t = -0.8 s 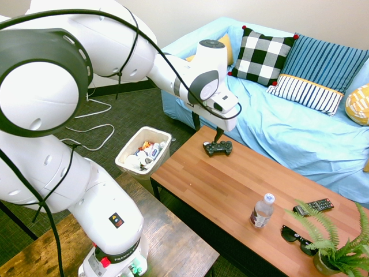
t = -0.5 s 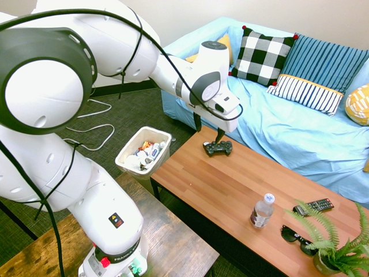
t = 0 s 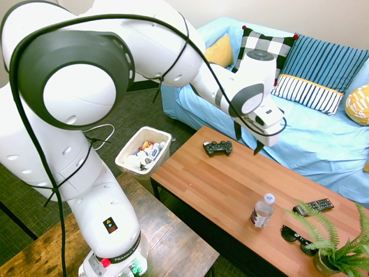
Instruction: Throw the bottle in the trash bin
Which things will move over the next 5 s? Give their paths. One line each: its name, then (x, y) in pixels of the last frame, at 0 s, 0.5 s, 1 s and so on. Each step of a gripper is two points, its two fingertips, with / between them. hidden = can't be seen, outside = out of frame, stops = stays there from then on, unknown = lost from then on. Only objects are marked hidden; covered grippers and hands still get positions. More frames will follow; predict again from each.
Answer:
clear plastic bottle: (262, 212) (262, 212) (262, 212) (262, 212) (262, 212) (262, 208) (256, 166) (237, 139) (203, 128) (169, 117) (155, 116)
robot gripper: (238, 140)/(254, 155) (260, 167)/(276, 185) (260, 176)/(275, 195) (259, 185)/(273, 203) (258, 193)/(270, 210) (262, 193)/(269, 204) (254, 149)/(260, 159) (233, 122)/(239, 130) (196, 112)/(203, 118) (159, 102)/(166, 106) (144, 101)/(151, 104)

